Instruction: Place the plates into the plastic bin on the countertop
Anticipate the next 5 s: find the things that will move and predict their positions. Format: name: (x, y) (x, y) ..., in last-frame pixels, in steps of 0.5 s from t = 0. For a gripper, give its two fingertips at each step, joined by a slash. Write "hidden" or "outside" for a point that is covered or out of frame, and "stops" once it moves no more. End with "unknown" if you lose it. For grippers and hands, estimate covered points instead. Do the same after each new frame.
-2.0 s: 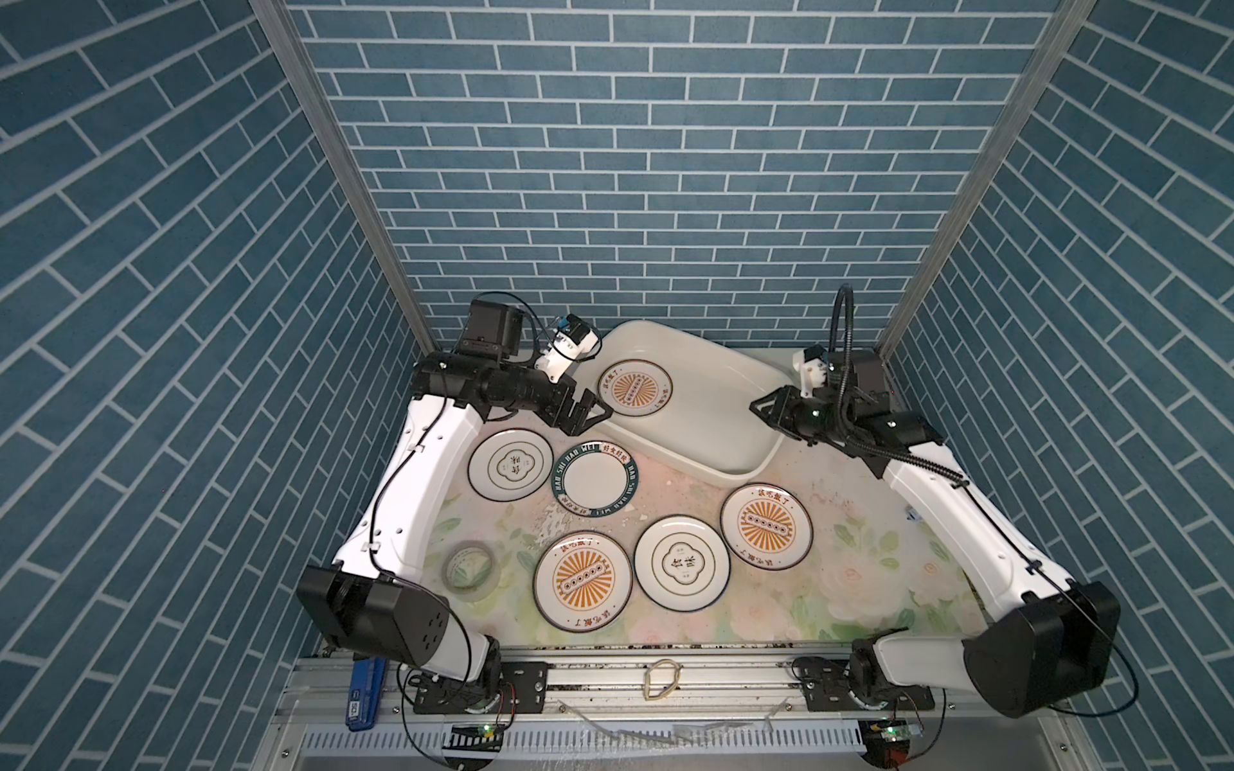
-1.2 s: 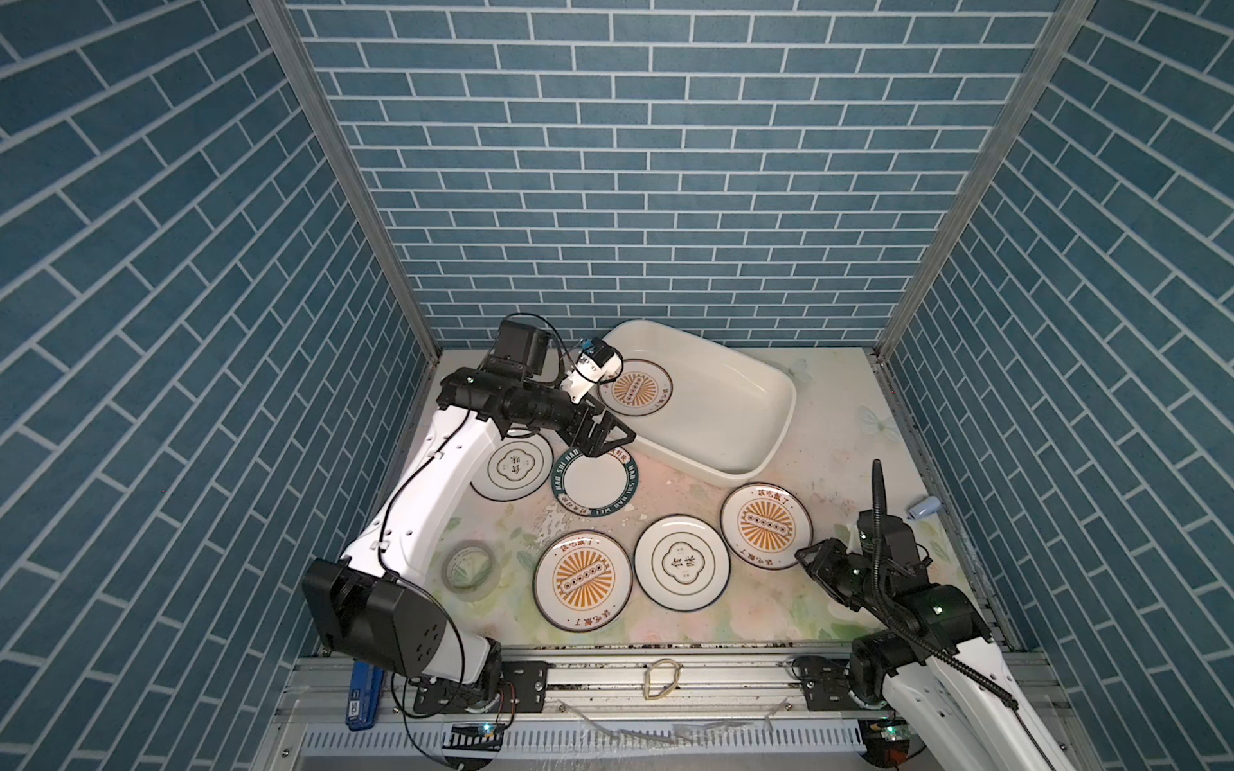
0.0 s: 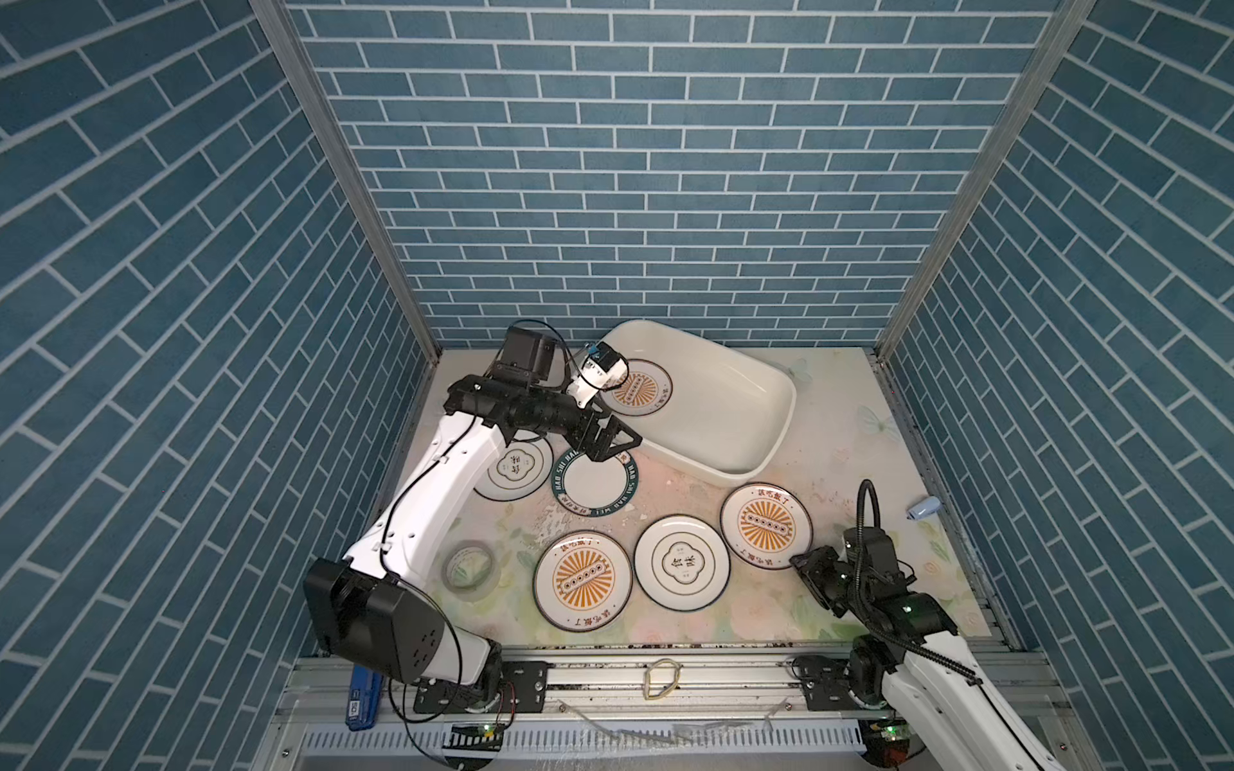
robot's right gripper: (792, 561)/(801, 575) (794, 555)/(801, 567) (795, 550)/(801, 561) (797, 549)/(801, 558) (797, 550)/(801, 556) (798, 553)/(799, 556) (801, 552)/(802, 553) (805, 555)/(806, 556) (816, 549)/(816, 550) (826, 548)/(827, 549) (828, 552)/(830, 553)

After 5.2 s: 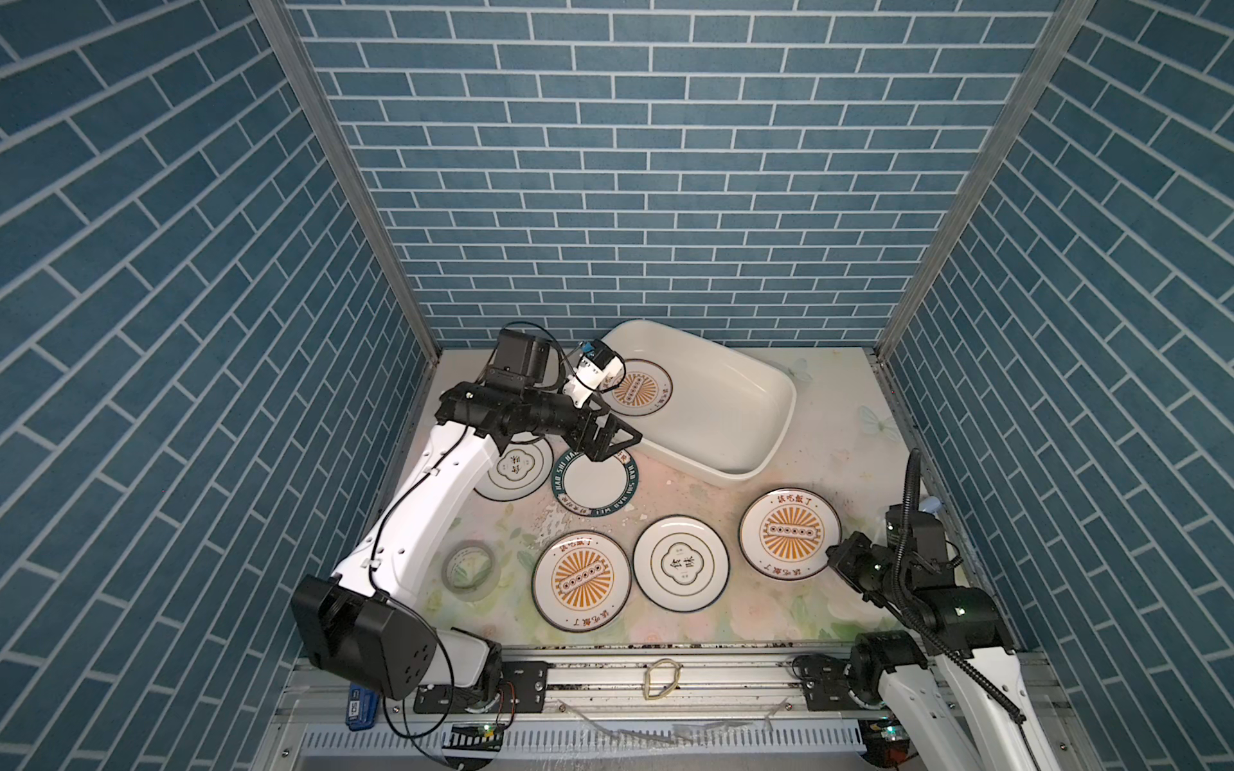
orange sunburst plate: (791, 532) (789, 534) (787, 538) (782, 514) (777, 490) (760, 438) (740, 395) (694, 372) (661, 376) (646, 376) (640, 382)
robot's left gripper: (610, 410)/(640, 437) (608, 411)/(638, 439) (606, 411)/(637, 439) (605, 410)/(636, 440) (601, 409)/(632, 440) (582, 409)/(616, 436) (565, 403)/(601, 422) stops
robot's right gripper: (829, 551)/(830, 553) (830, 553)/(831, 554) (831, 552)/(832, 553) (830, 534)/(831, 535) (823, 500)/(824, 501) (801, 443)/(802, 444) (779, 399)/(780, 400) (729, 371)/(730, 372) (691, 374)/(692, 374) (675, 375)/(676, 376) (666, 384)/(667, 385)

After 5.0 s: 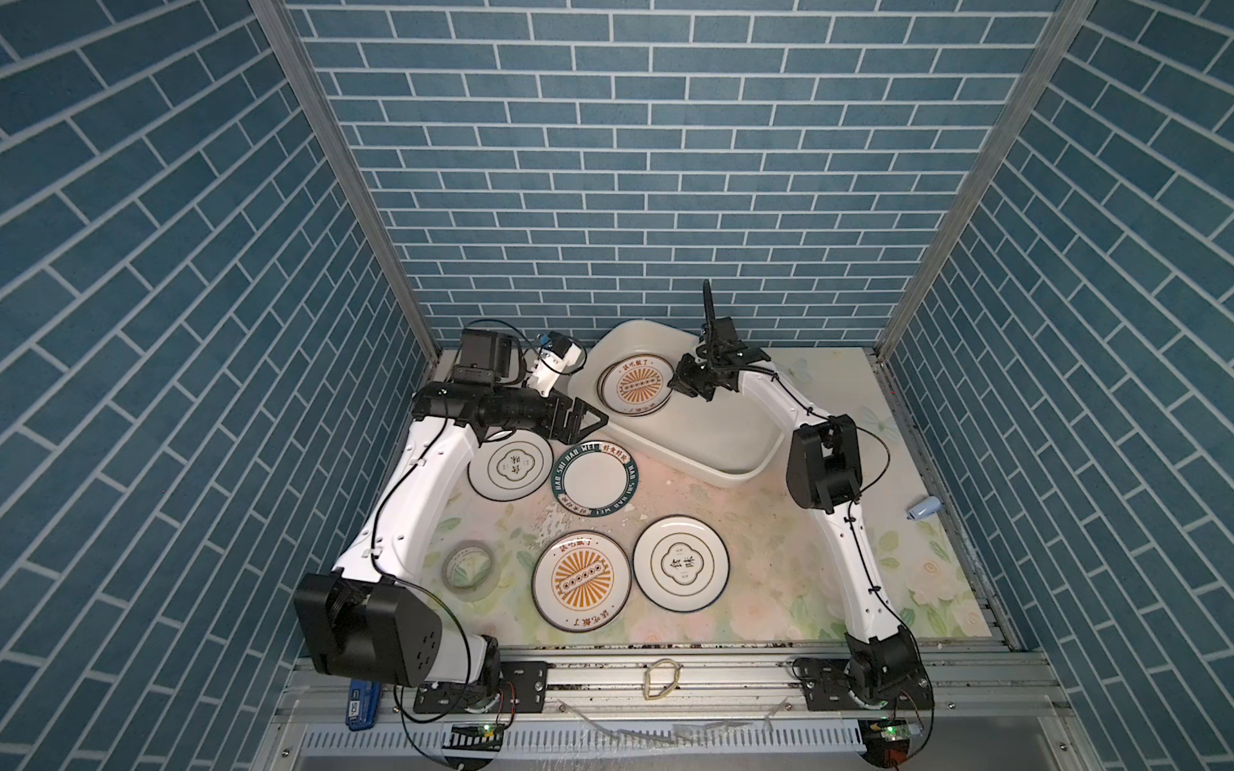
robot's left gripper: (572, 403)/(606, 419) (573, 403)/(607, 419) (573, 403)/(607, 419) (574, 404)/(607, 420) (574, 403)/(607, 419) (574, 401)/(607, 417) (574, 401)/(607, 417) (573, 401)/(606, 418) (570, 402)/(604, 421) (579, 420)/(612, 434) (599, 425)/(628, 435)
robot's right gripper: (666, 384)/(667, 385) (666, 383)/(667, 384) (665, 383)/(668, 385) (665, 385)/(669, 388) (667, 385)/(671, 389) (668, 385)/(673, 389) (668, 385)/(673, 389) (699, 374)/(705, 377) (732, 446)/(740, 450) (746, 533)/(755, 537) (738, 564)/(749, 569)

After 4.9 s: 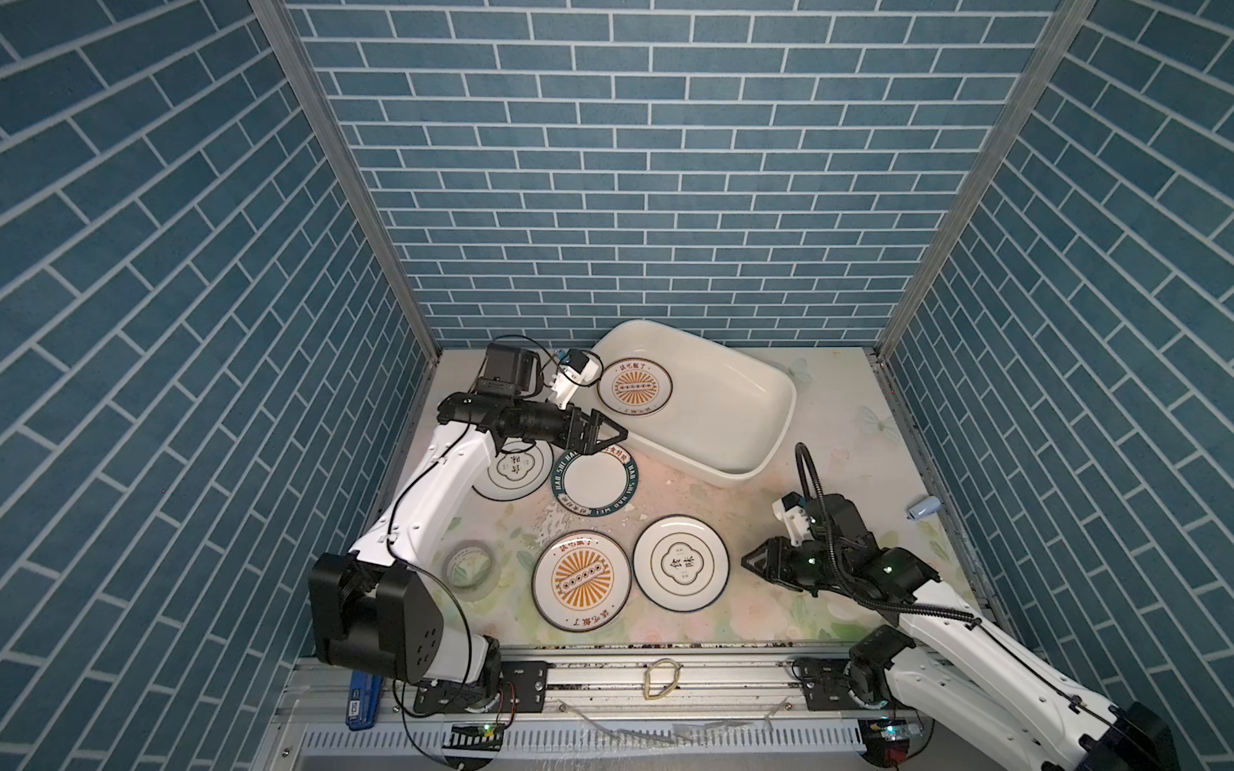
white plate with black emblem: (681, 563) (681, 563) (681, 563) (681, 563) (680, 563) (678, 563) (686, 562) (690, 560) (684, 536) (681, 478) (683, 443)
robot's right gripper: (742, 563)/(754, 567) (727, 570)/(739, 574) (720, 572)/(733, 575) (718, 572)/(728, 576) (718, 569)/(723, 572) (718, 567)/(719, 568) (727, 566)/(728, 567) (732, 560)/(733, 560) (723, 541)/(724, 542) (722, 477)/(723, 477) (725, 439)/(726, 440)

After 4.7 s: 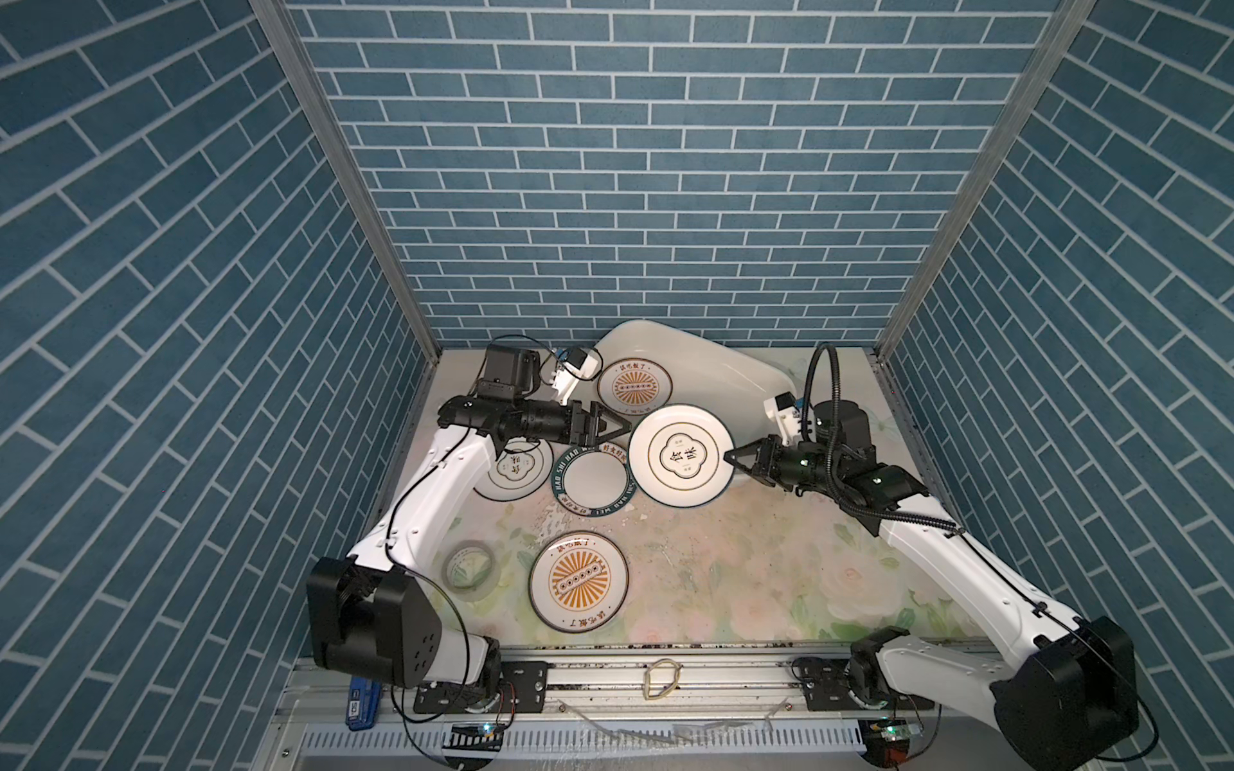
white plate with black emblem: (683, 455) (683, 435) (681, 419) (680, 416) (679, 415) (676, 393) (696, 386) (719, 406) (725, 420) stops
robot's left gripper: (606, 425)/(630, 427) (619, 420)/(634, 414) (633, 420)/(642, 416) (639, 417)/(641, 416) (636, 416)/(638, 416) (633, 394)/(635, 393) (659, 377)/(661, 377) (687, 400)/(690, 399) (693, 414)/(695, 414) stops
robot's right gripper: (726, 455)/(727, 456) (723, 436)/(724, 436) (724, 421)/(725, 421) (723, 419)/(723, 419) (721, 407)/(726, 411) (770, 387)/(778, 394) (798, 418)/(807, 426) (804, 437)/(813, 446) stops

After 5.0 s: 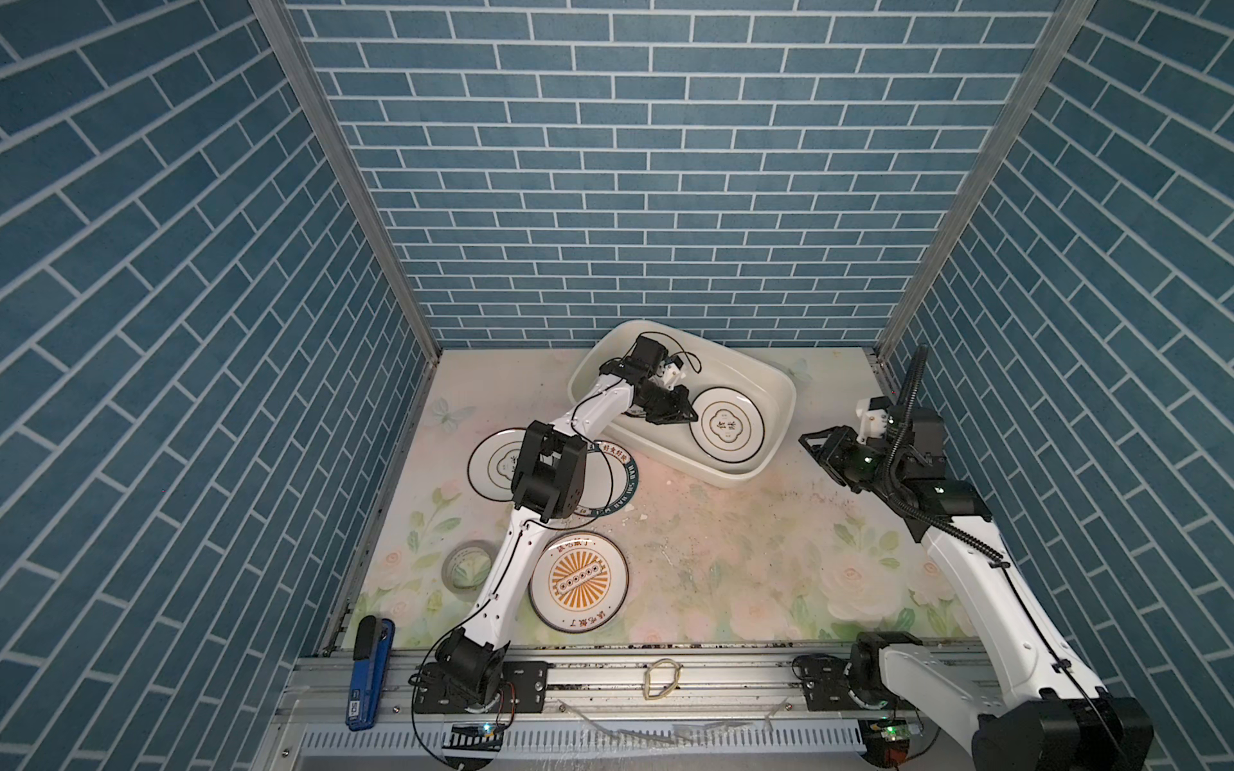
robot's left gripper: (694, 418)/(697, 418) (692, 419)/(700, 417) (688, 420)/(700, 417) (685, 423)/(698, 420) (684, 423)/(698, 421) (680, 416)/(696, 414) (670, 351)/(692, 357) (606, 382)/(641, 397) (550, 410)/(590, 419) stops
robot's right gripper: (802, 438)/(811, 447) (803, 439)/(811, 449) (802, 442)/(811, 451) (801, 443)/(810, 452) (801, 441)/(809, 451) (801, 443)/(810, 453) (804, 433)/(813, 442) (755, 452)/(766, 456) (712, 511)/(723, 512) (674, 534)/(685, 535) (643, 567)/(655, 566)

